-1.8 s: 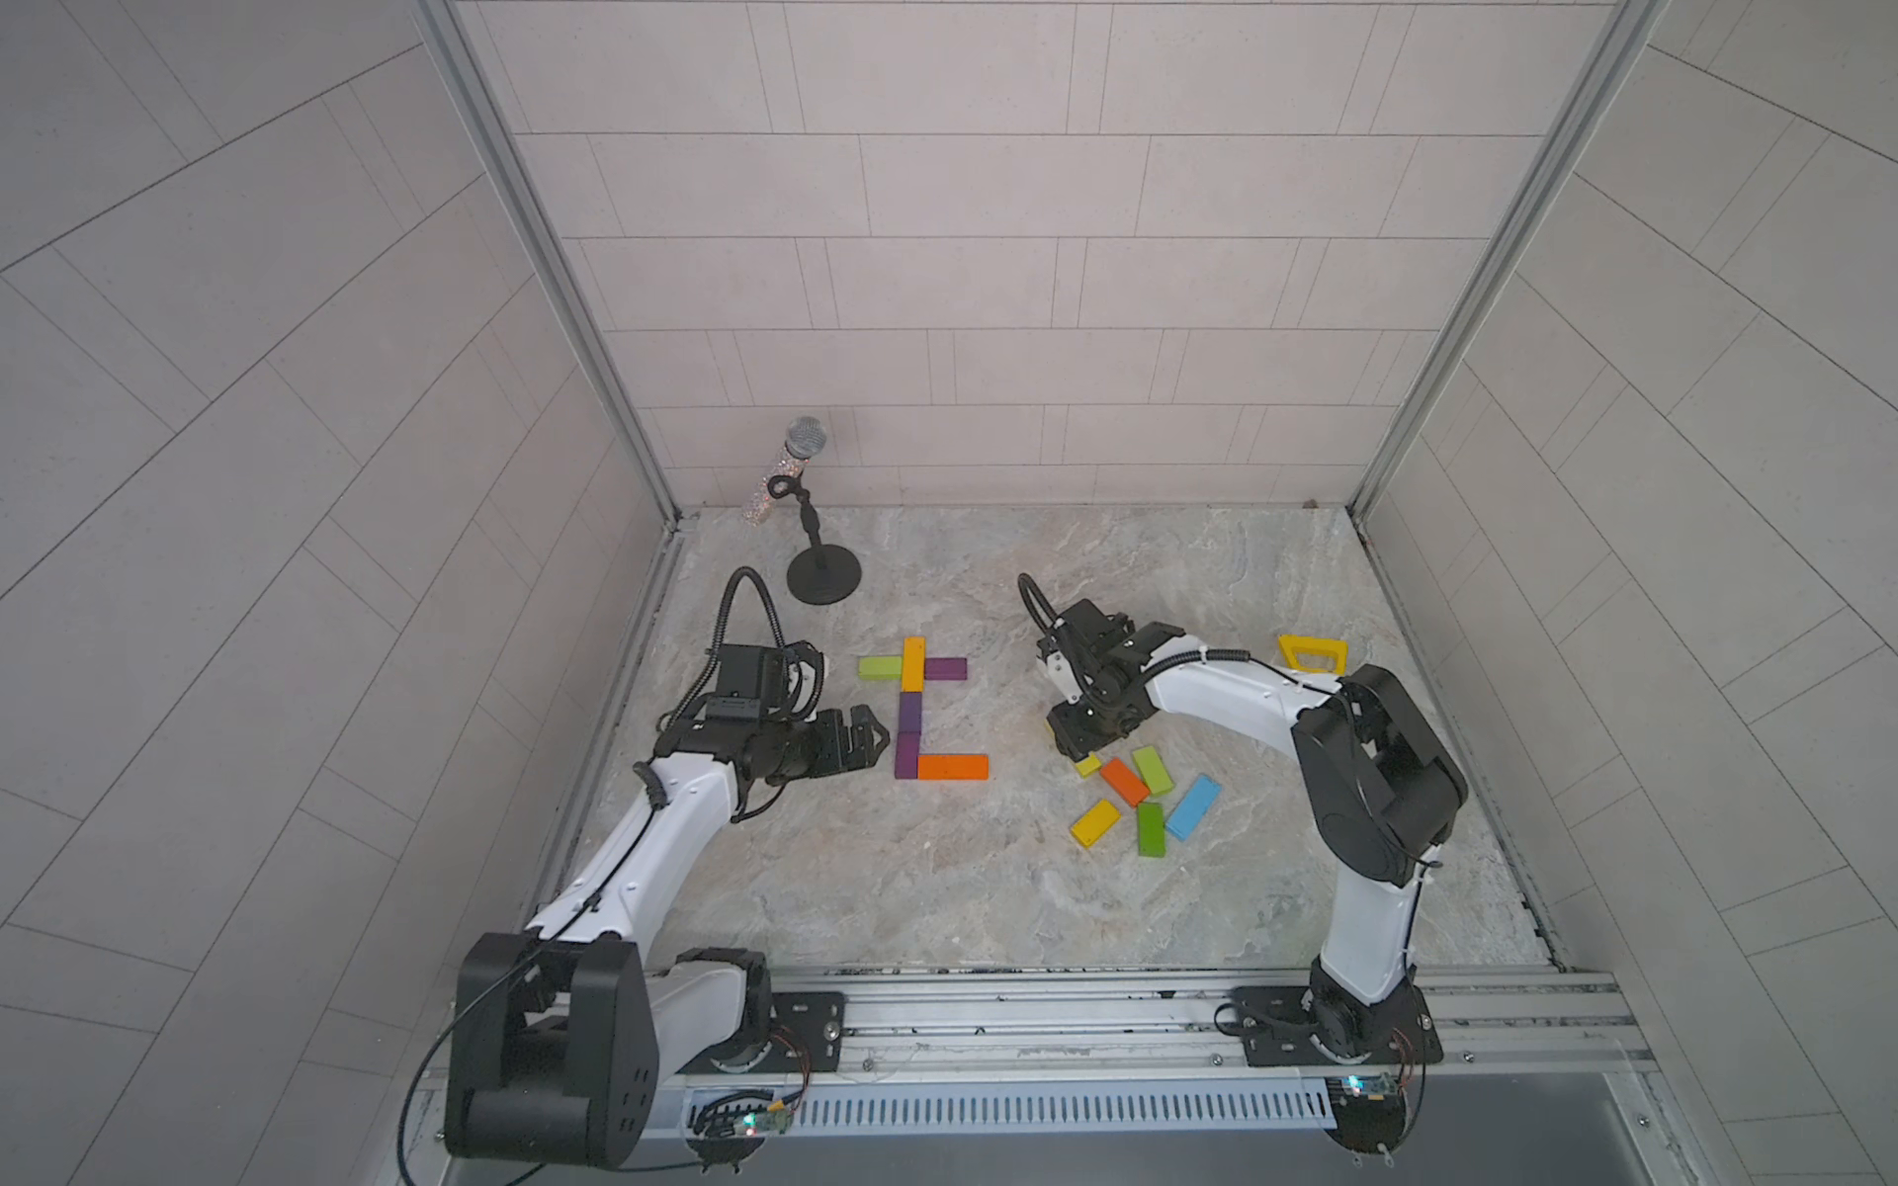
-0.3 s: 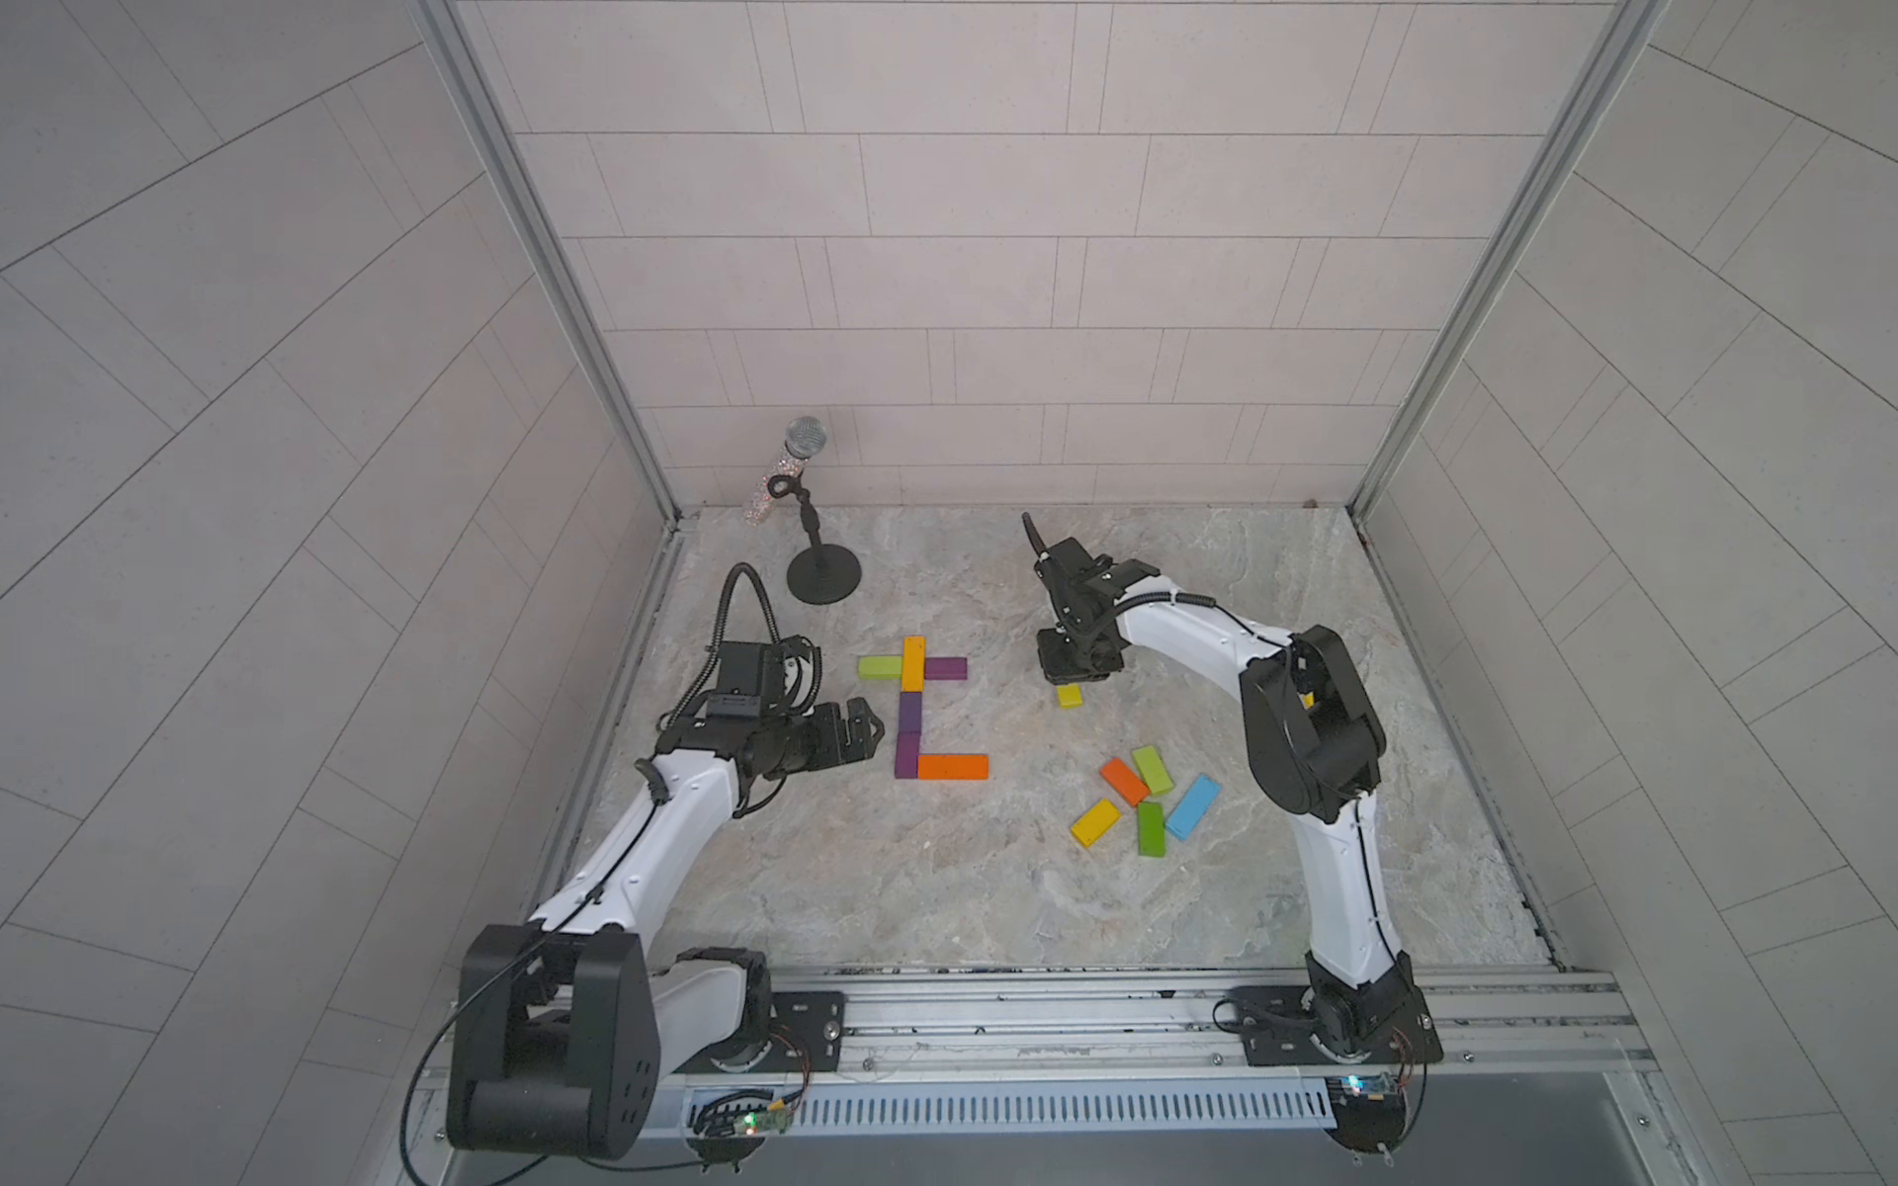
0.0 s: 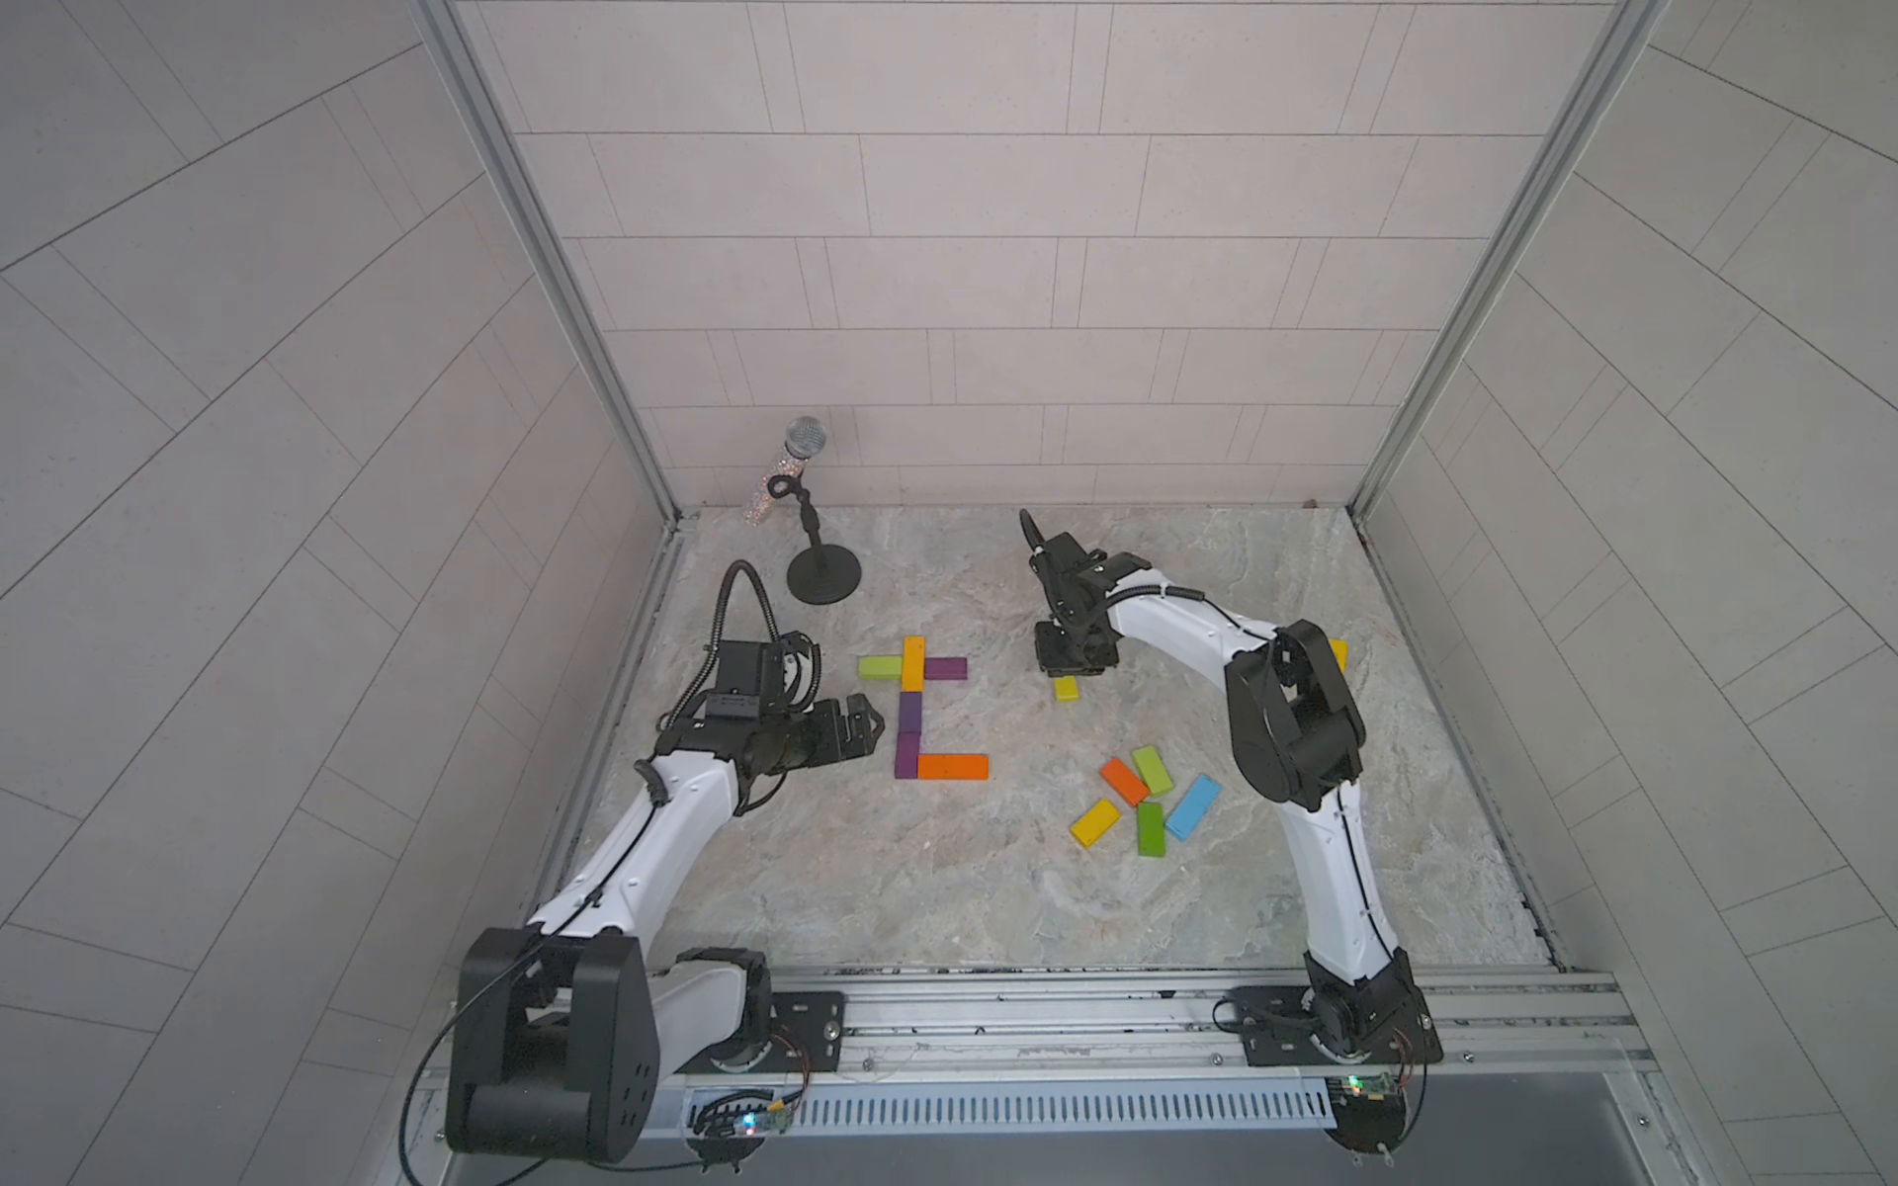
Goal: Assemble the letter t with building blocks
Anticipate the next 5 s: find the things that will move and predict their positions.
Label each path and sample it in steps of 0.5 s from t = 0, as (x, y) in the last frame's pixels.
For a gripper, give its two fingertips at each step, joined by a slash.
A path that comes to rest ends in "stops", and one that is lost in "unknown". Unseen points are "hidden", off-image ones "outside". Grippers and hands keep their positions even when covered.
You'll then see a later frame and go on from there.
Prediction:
left gripper: (881, 729)/(884, 718) (881, 726)/(884, 715) (881, 726)/(884, 715) (881, 726)/(884, 715) (881, 726)/(884, 715) (881, 726)/(884, 715) (959, 772)/(955, 757) (1036, 818)/(1027, 799) (1094, 842)/(1077, 818) (1109, 840)/(1089, 813) (1112, 839)/(1091, 812)
right gripper: (1050, 670)/(1079, 670) (1053, 667)/(1082, 667) (1056, 670)/(1085, 670) (1056, 670)/(1085, 670) (1053, 669)/(1088, 669) (1050, 667)/(1091, 667) (1098, 730)/(1126, 724) (1146, 793)/(1161, 781) (1127, 869)/(1139, 851) (1152, 893)/(1163, 876) (1159, 901)/(1171, 883)

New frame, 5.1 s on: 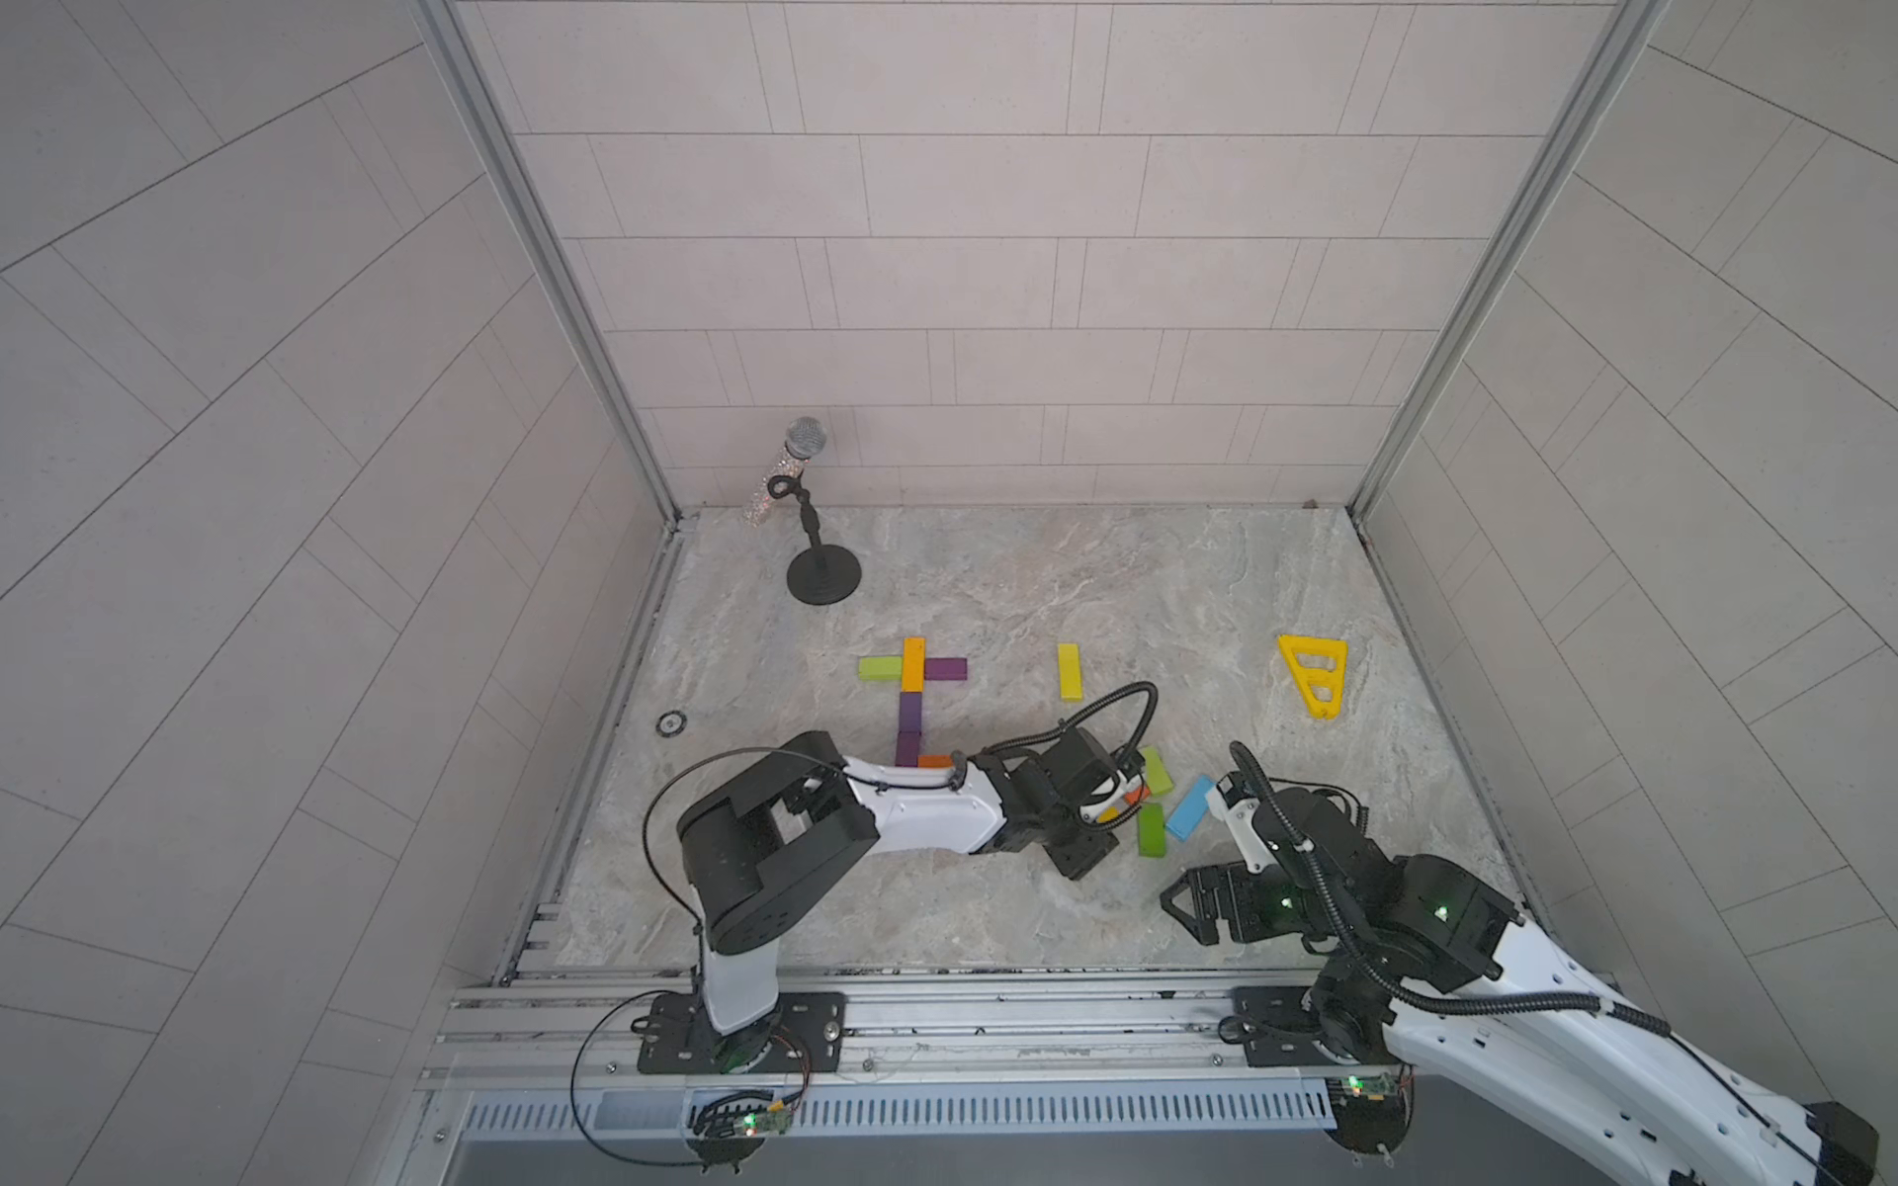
golden yellow block: (1106, 818) (1109, 815) (1097, 806) (1035, 759) (1005, 720) (1005, 682) (1005, 649) (1018, 663) (1030, 677) stops
left gripper: (1112, 839)/(1091, 812) (1112, 833)/(1094, 809) (1100, 823)/(1082, 800) (1038, 774)/(1020, 753) (1005, 735)/(991, 715) (1008, 694)/(993, 673) (1008, 661)/(996, 637) (1019, 676)/(1011, 651) (1031, 691)/(1026, 665) stops
right gripper: (1159, 901)/(1171, 884) (1159, 901)/(1171, 884) (1148, 886)/(1160, 868) (1106, 806)/(1118, 792) (1094, 691)/(1103, 679) (1106, 670)/(1115, 658) (1103, 652)/(1112, 640) (1104, 665)/(1113, 653) stops

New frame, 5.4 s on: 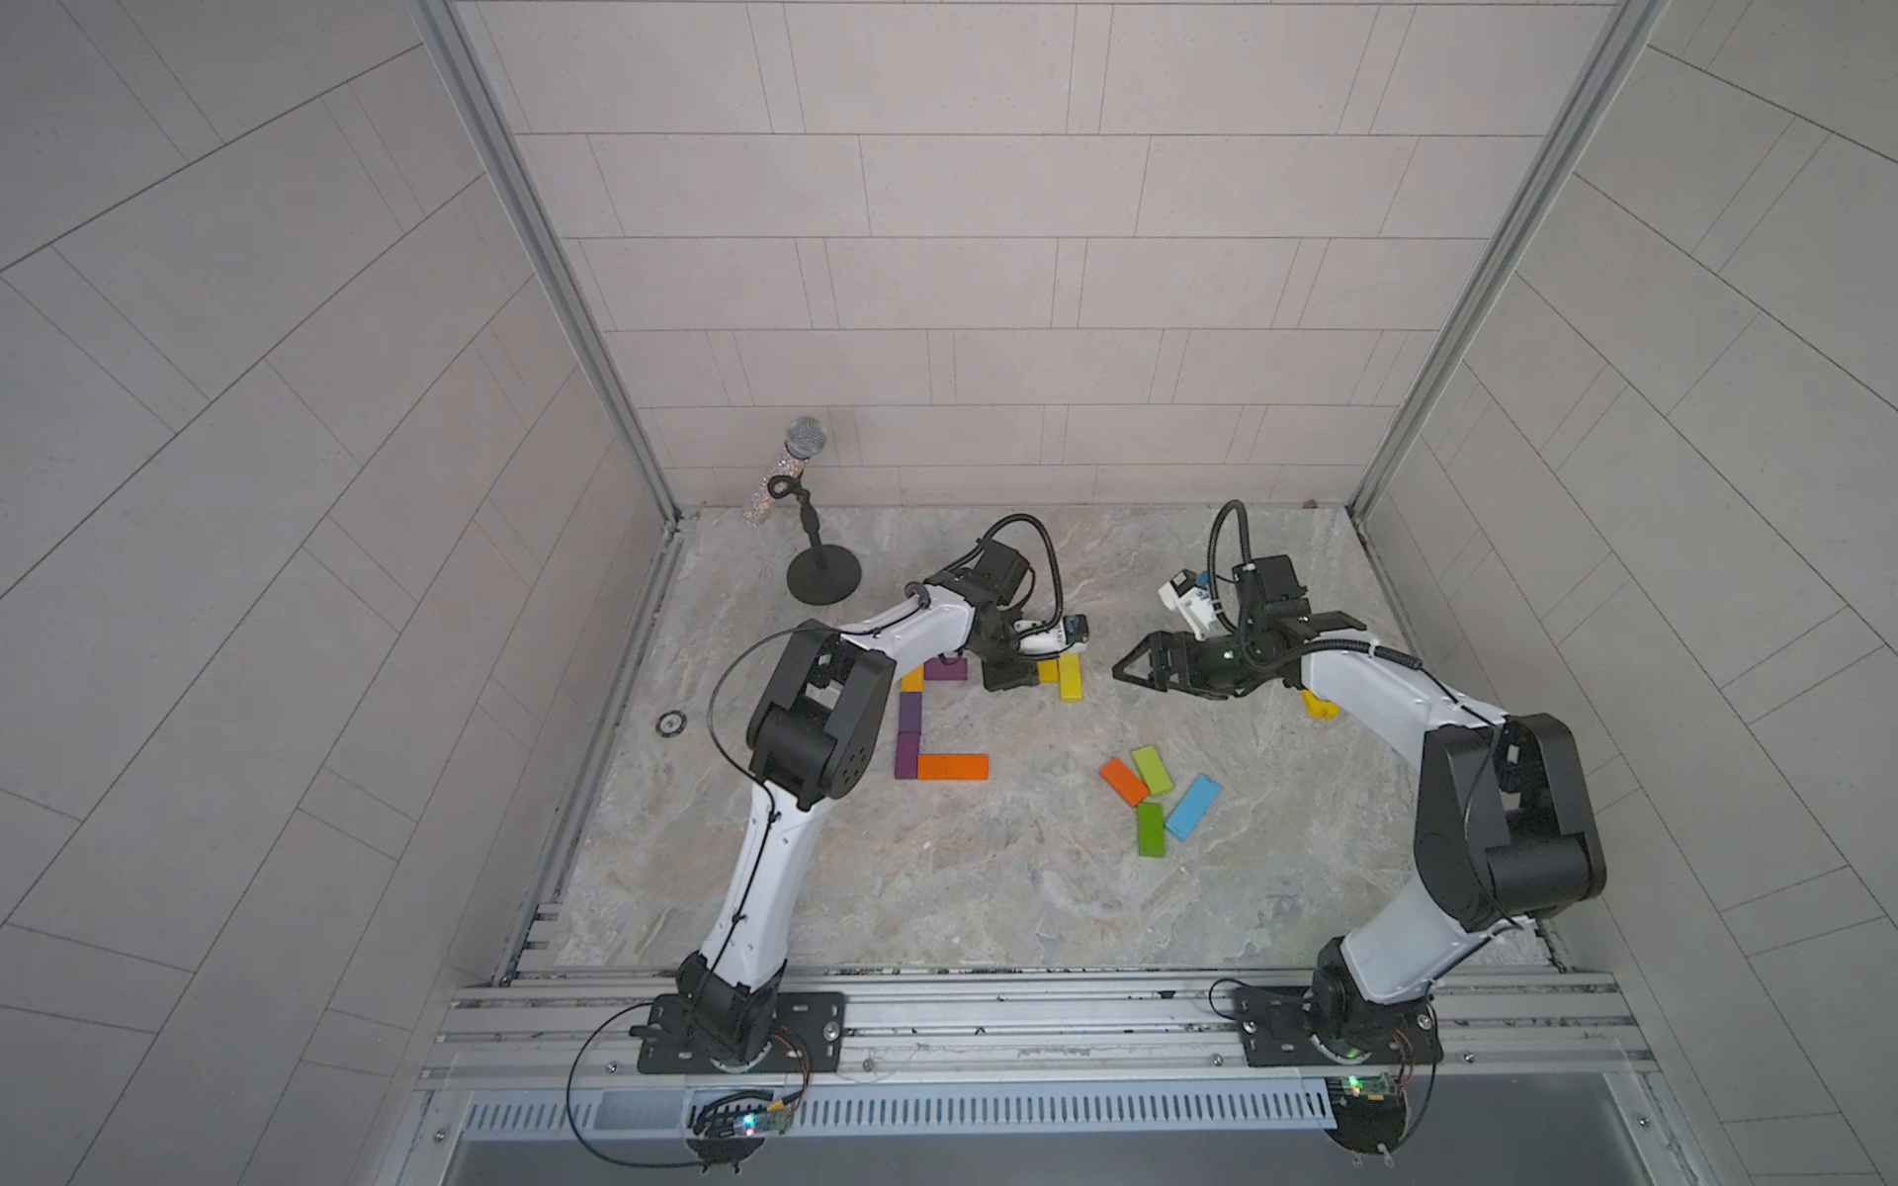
left gripper: (1035, 685)/(1032, 661) (1037, 685)/(1034, 661) (1038, 687)/(1035, 661) (1039, 689)/(1036, 660) (1042, 691)/(1037, 658) (1044, 694)/(1038, 655) (1030, 654)/(1014, 630) (1003, 732)/(983, 713) (999, 792)/(978, 774) stops
right gripper: (1112, 676)/(1121, 664) (1112, 676)/(1121, 664) (1112, 676)/(1121, 664) (1112, 675)/(1121, 664) (1112, 674)/(1121, 662) (1112, 673)/(1121, 661) (1119, 706)/(1130, 692) (1136, 757)/(1148, 740) (1141, 774)/(1160, 756) stops

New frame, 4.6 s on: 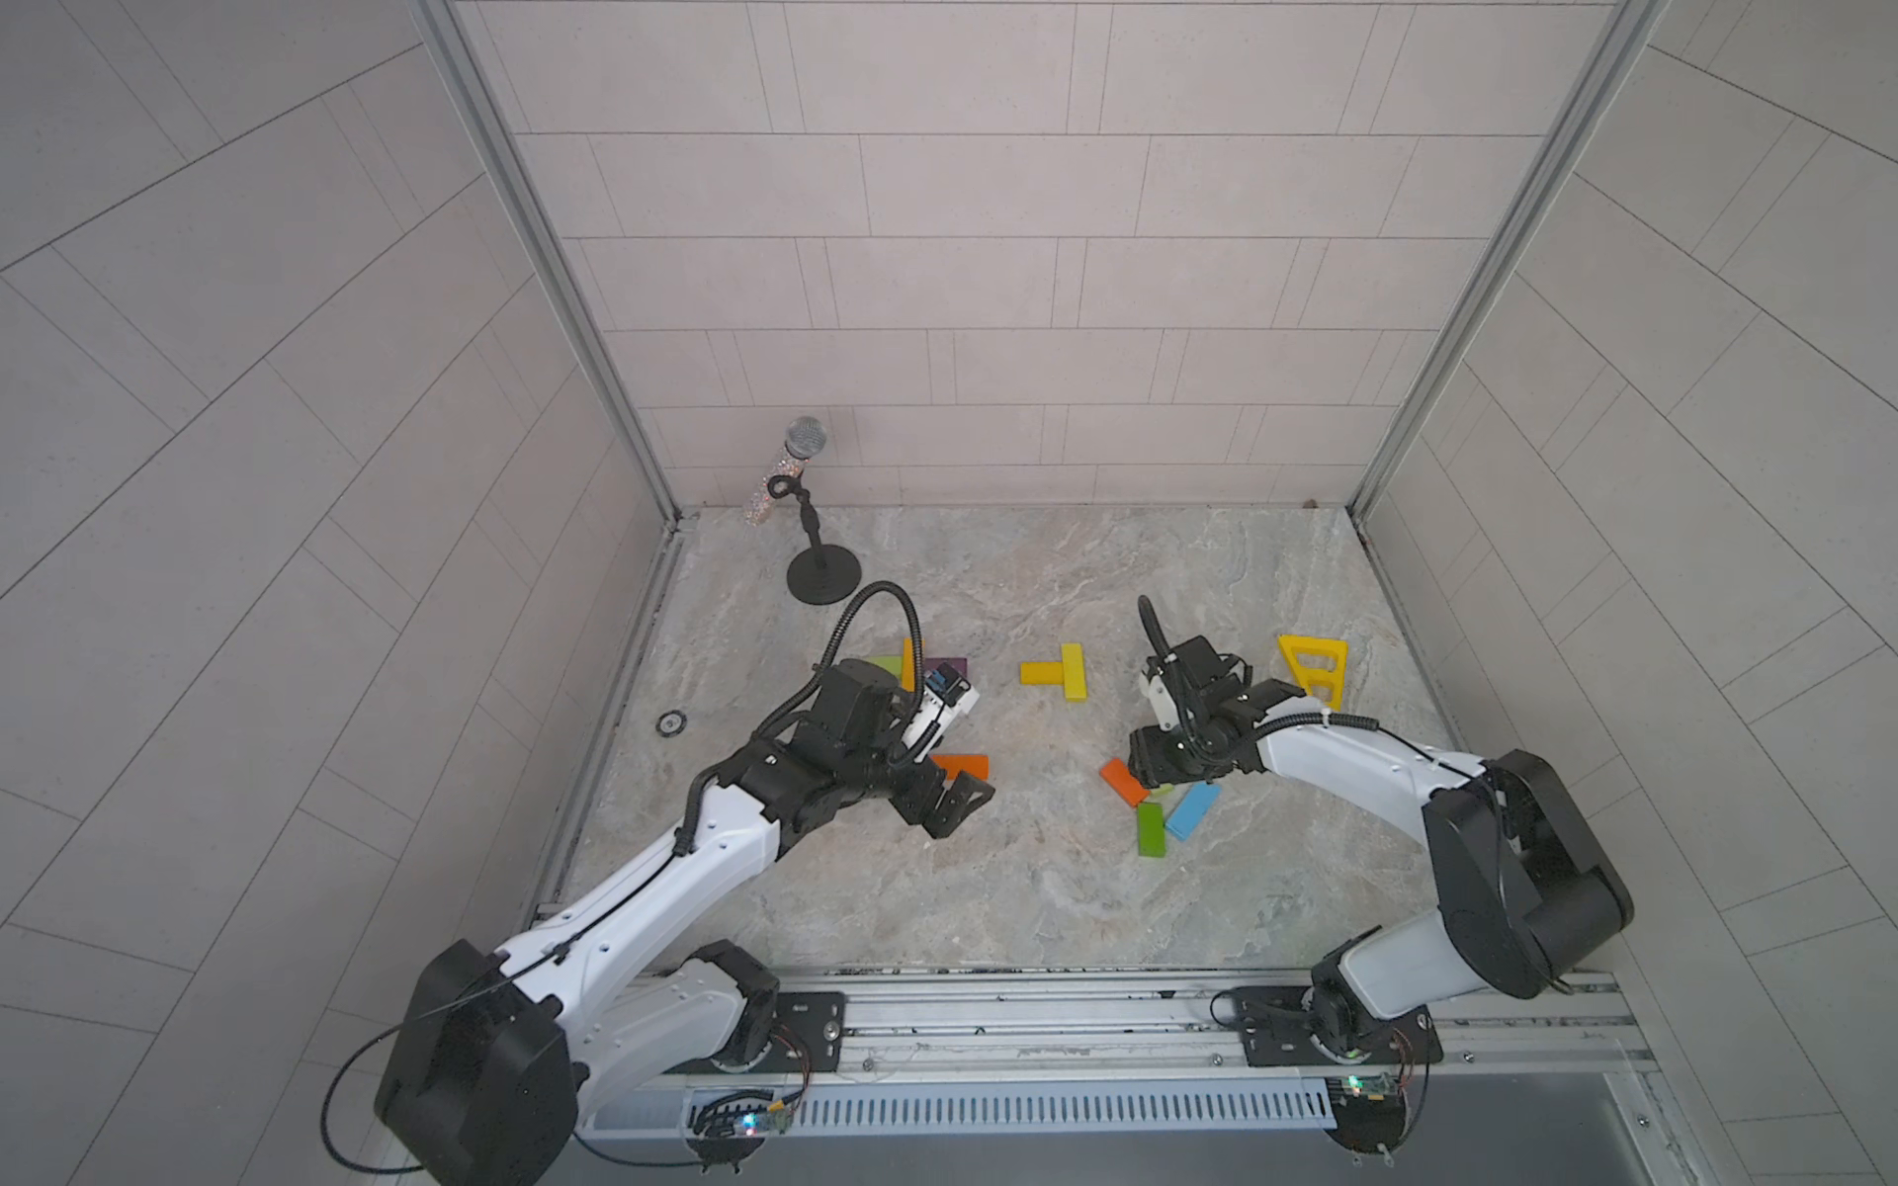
left gripper: (993, 795)/(976, 777) (993, 795)/(975, 777) (993, 797)/(974, 779) (993, 798)/(973, 780) (993, 798)/(973, 781) (991, 801)/(973, 783) (993, 798)/(973, 780) (993, 789)/(976, 771) (979, 732)/(961, 718) (931, 676)/(931, 649) (934, 649)/(928, 635)
right gripper: (1133, 771)/(1163, 756) (1134, 774)/(1166, 760) (1139, 774)/(1168, 761) (1142, 774)/(1168, 762) (1139, 775)/(1165, 762) (1139, 777)/(1163, 762) (1139, 774)/(1163, 759) (1151, 741)/(1174, 726) (1142, 691)/(1163, 673) (1166, 643)/(1183, 626) (1139, 646)/(1154, 623)

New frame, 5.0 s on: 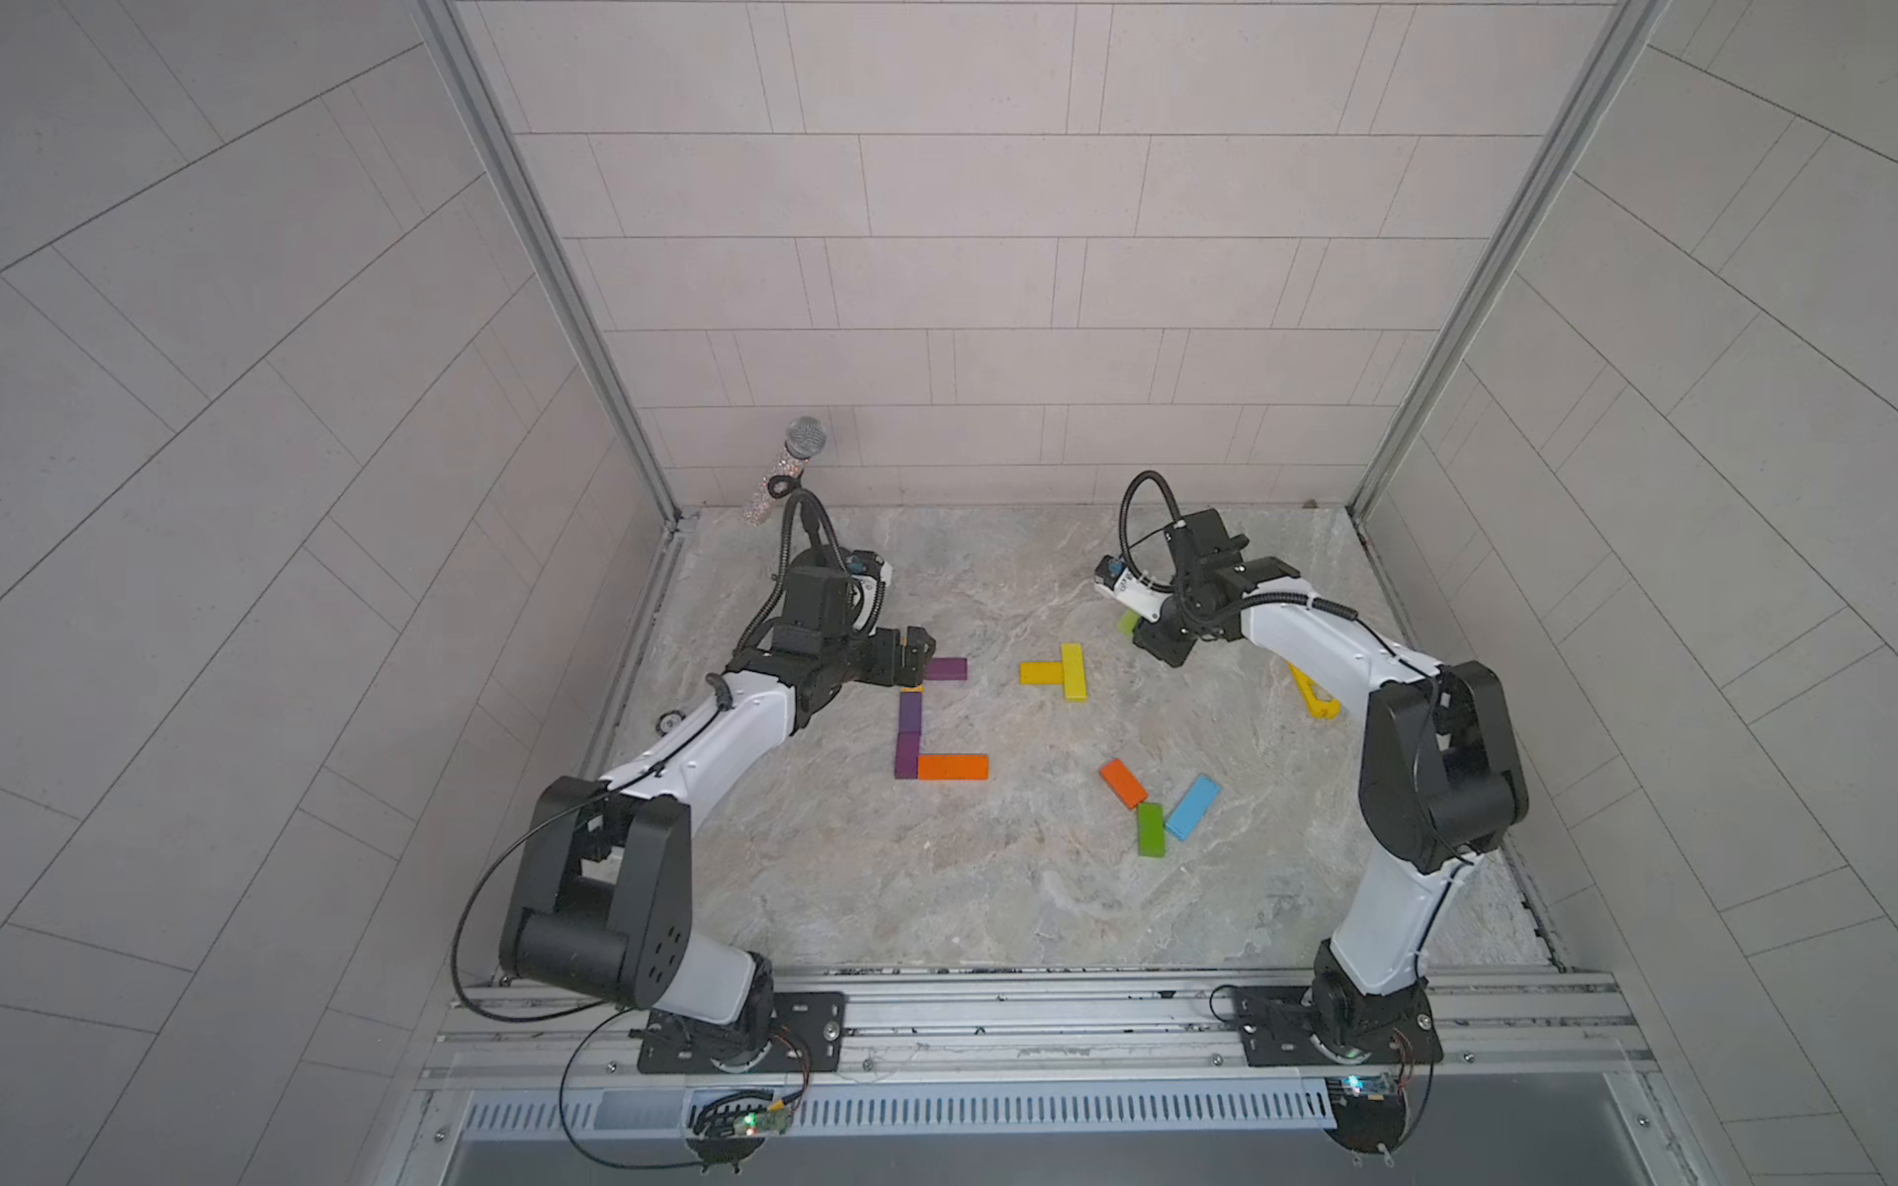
lime green block: (1145, 632) (1127, 639) (1112, 667) stops
right gripper: (1139, 646)/(1154, 623) (1129, 654)/(1134, 628) (1118, 679)/(1118, 655) (1112, 685)/(1112, 661) stops

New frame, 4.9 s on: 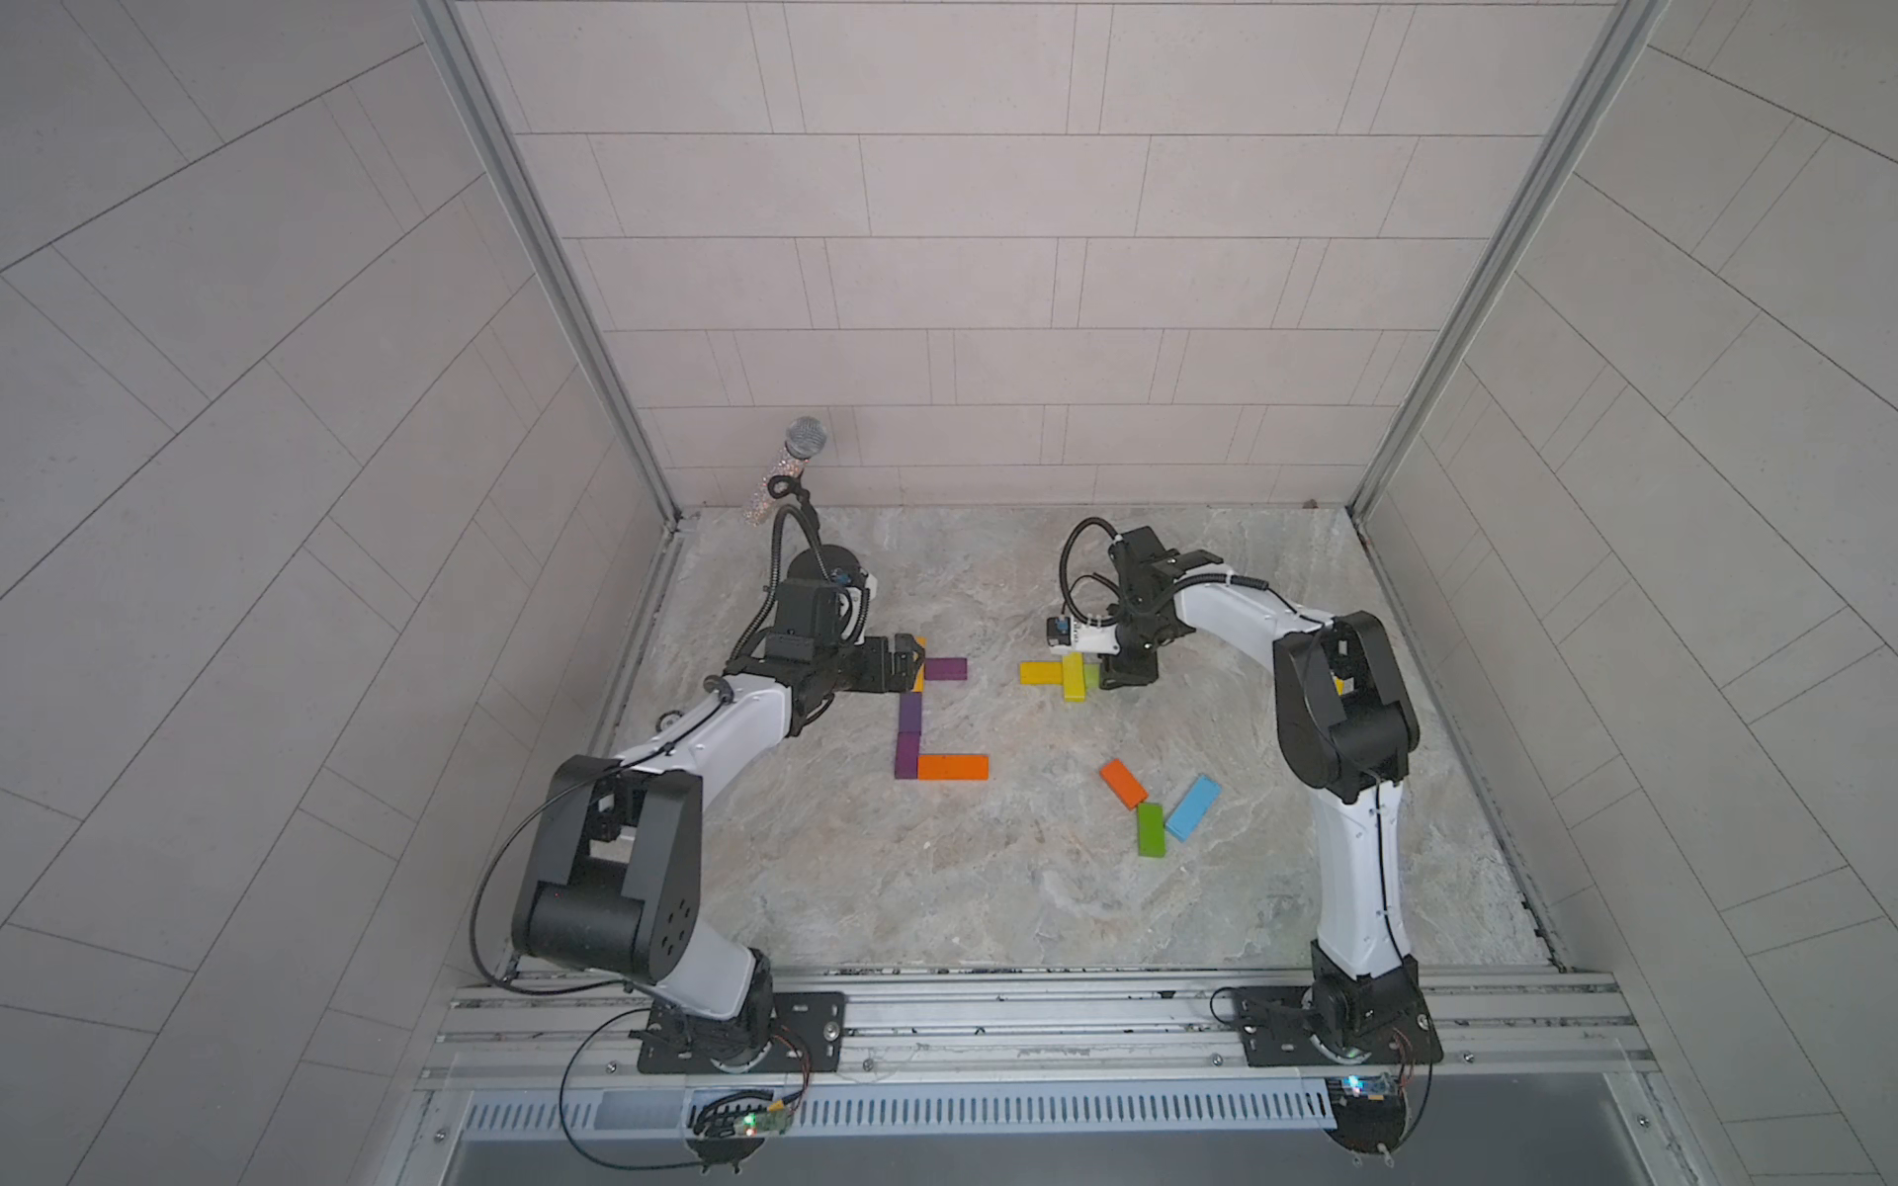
red-orange block: (1124, 783) (1124, 783) (1124, 783) (1124, 783) (1124, 783) (1124, 783) hidden hidden hidden (1121, 780) (1085, 747)
left gripper: (925, 658)/(922, 643) (928, 658)/(925, 643) (934, 655)/(928, 640) (945, 687)/(939, 672) (955, 718)/(950, 703) (958, 733)/(952, 719) (958, 735)/(953, 722) (960, 735)/(955, 723) (961, 738)/(957, 726) (963, 736)/(958, 724) (943, 697)/(937, 685)
right gripper: (1103, 688)/(1103, 661) (1100, 691)/(1100, 658) (1100, 667)/(1106, 635) (1111, 721)/(1122, 696) (1118, 773)/(1135, 754) (1105, 795)/(1131, 773) (1105, 793)/(1134, 772) (1109, 795)/(1136, 774) (1111, 792)/(1136, 774) (1110, 787)/(1136, 771) (1071, 747)/(1100, 741)

